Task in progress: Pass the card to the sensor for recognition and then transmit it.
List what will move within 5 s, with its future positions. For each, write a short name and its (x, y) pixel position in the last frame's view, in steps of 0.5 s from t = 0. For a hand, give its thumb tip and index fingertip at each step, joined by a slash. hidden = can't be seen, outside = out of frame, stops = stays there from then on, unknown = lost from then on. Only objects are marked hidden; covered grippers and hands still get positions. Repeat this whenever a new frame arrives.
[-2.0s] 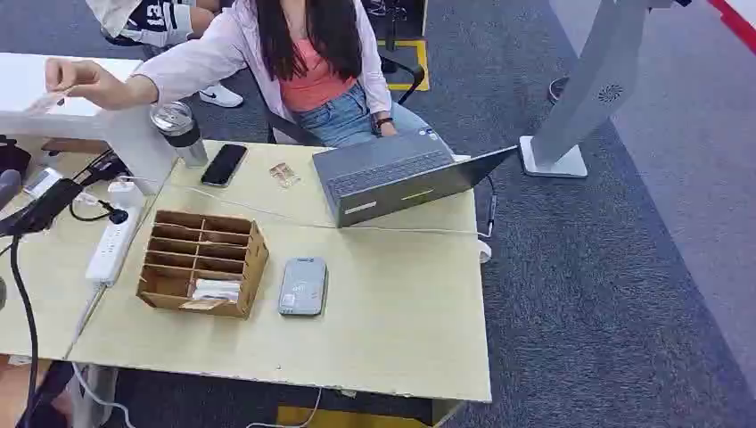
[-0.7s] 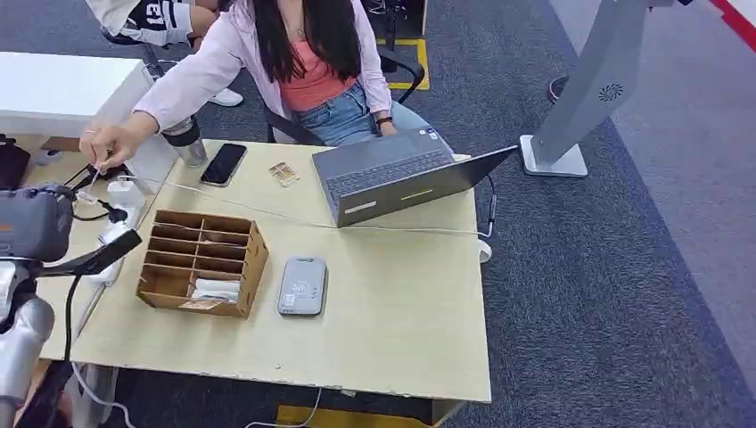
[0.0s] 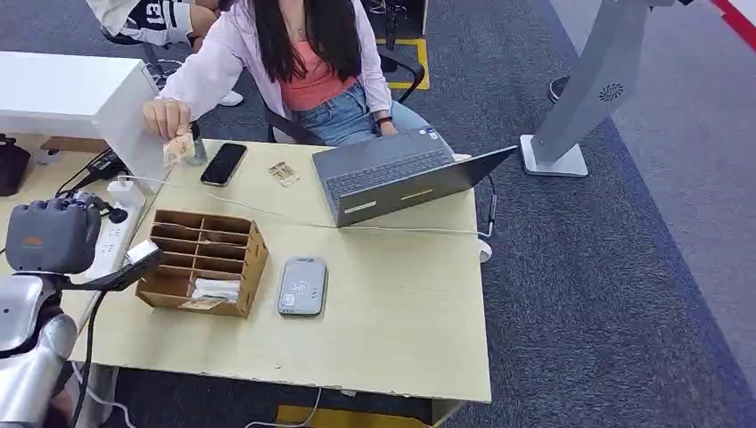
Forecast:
orange patterned card: (178, 149) (154, 169) (104, 203) (124, 203) (144, 202) (146, 197) hidden hidden hidden hidden hidden
robot hand: (97, 209)/(104, 203) (99, 210)/(96, 194) (122, 214)/(90, 150) (132, 213)/(106, 146) (142, 211)/(122, 141) (142, 209)/(132, 154) (133, 193)/(130, 174) (131, 190)/(129, 178) (192, 191)/(194, 177) (261, 195)/(267, 180) (276, 205)/(281, 191)
woman's left hand (as seen in image): (184, 129)/(181, 135) (164, 147)/(159, 154) (124, 175)/(116, 181) (144, 176)/(136, 183) (164, 178)/(157, 186) (170, 177)/(164, 184) (175, 166)/(168, 177) (308, 82)/(316, 79) (365, 104)/(372, 108) (368, 132)/(379, 135) (369, 131)/(381, 135)
woman's right hand (as seen in image): (384, 136)/(390, 141) (384, 136)/(390, 141) (384, 136)/(390, 141) (384, 136)/(390, 141) (384, 136)/(390, 141) (384, 136)/(390, 141) (384, 136)/(390, 141) (385, 134)/(391, 139) (402, 96)/(409, 100) outside outside

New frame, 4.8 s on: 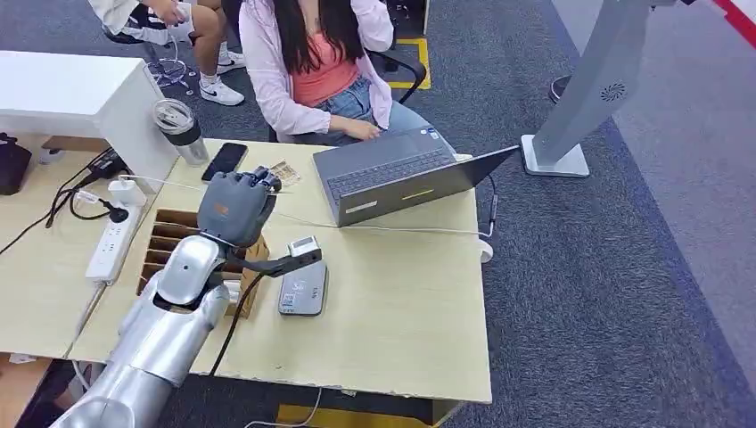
orange patterned card: hidden hidden hidden hidden (317, 284) hidden hidden hidden (138, 141) (248, 138) (290, 157)
robot hand: (270, 196)/(276, 182) (284, 218)/(289, 203) (297, 239)/(302, 225) (307, 258)/(311, 244) (313, 273)/(316, 259) (259, 231)/(261, 218) (190, 175)/(191, 161) (147, 164)/(144, 127) (128, 172)/(118, 104) (173, 226)/(161, 155) (216, 282)/(215, 213)
woman's left hand (as seen in image): (369, 131)/(380, 135) (369, 132)/(381, 135) (369, 132)/(381, 135) (370, 134)/(382, 136) (371, 137)/(382, 140) (363, 116)/(372, 124) (353, 90)/(359, 103) (223, 109)/(223, 123) (133, 132)/(127, 146) (234, 129)/(232, 140) (273, 145)/(266, 153)
background person's hand: (182, 17)/(176, 25) (173, 34)/(167, 42) (164, 51)/(159, 58) (161, 64)/(156, 71) (168, 69)/(162, 77) (168, 67)/(163, 75) (168, 63)/(162, 72) stops

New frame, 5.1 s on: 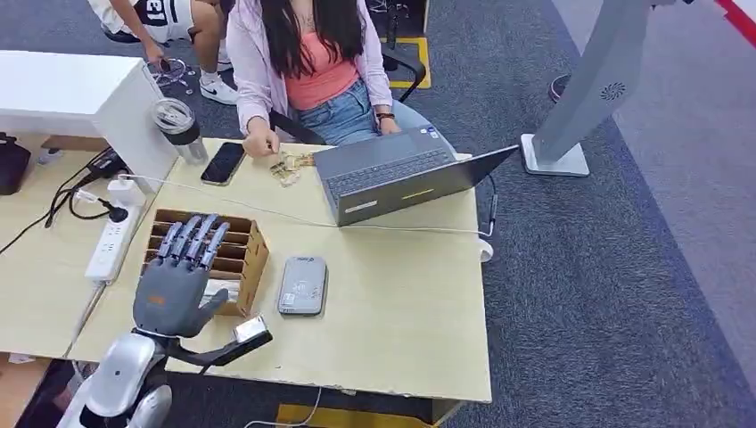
orange patterned card: (294, 162) (295, 162) (291, 165) (274, 170) (275, 171) (270, 176) (278, 173) (289, 168) stops
yellow patterned card: hidden hidden (202, 304) (202, 304) (202, 304) (201, 305) (199, 297) (197, 287) (147, 169) (134, 141) (116, 135)
pale patterned card: (283, 174) (283, 174) (269, 176) (252, 180) (260, 181) (247, 181) (255, 181) (269, 181) stops
robot hand: (224, 293)/(226, 225) (221, 326)/(227, 258) (212, 336)/(217, 267) (201, 335)/(202, 265) (197, 324)/(198, 281) (192, 310)/(195, 293) (189, 300)/(191, 286) (187, 290)/(185, 274) (129, 170)/(129, 155) (116, 141)/(116, 125) (100, 138)/(99, 119)
woman's left hand (as seen in image): (276, 149)/(268, 157) (308, 144)/(299, 159) (309, 141)/(301, 163) (288, 149)/(282, 172) (290, 153)/(284, 172) (296, 154)/(279, 176) (299, 148)/(286, 171) (301, 142)/(297, 163) (301, 140)/(295, 167) (209, 137)/(226, 157) (147, 134)/(149, 148)

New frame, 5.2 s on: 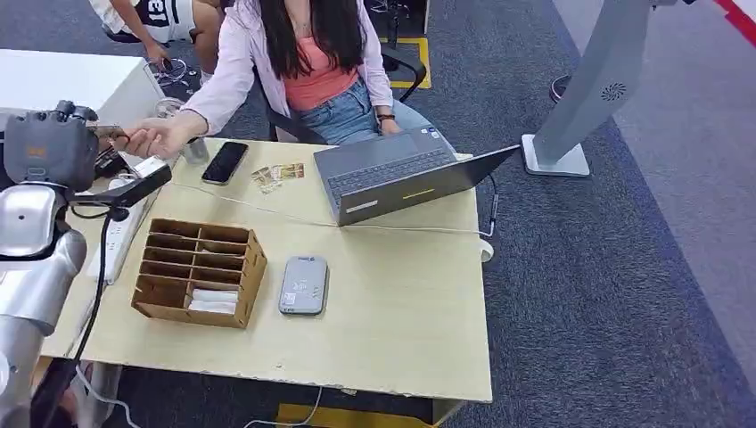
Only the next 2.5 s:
yellow patterned card: (109, 132) (293, 157) (276, 176) stops
robot hand: (93, 137)/(92, 116) (109, 176)/(85, 102) (106, 176)/(73, 102) outside outside outside
woman's left hand (as seen in image): (122, 132)/(118, 144) (295, 143)/(299, 150) (276, 157)/(279, 175) (279, 161)/(282, 177) (281, 165)/(285, 179) (282, 168)/(287, 180)

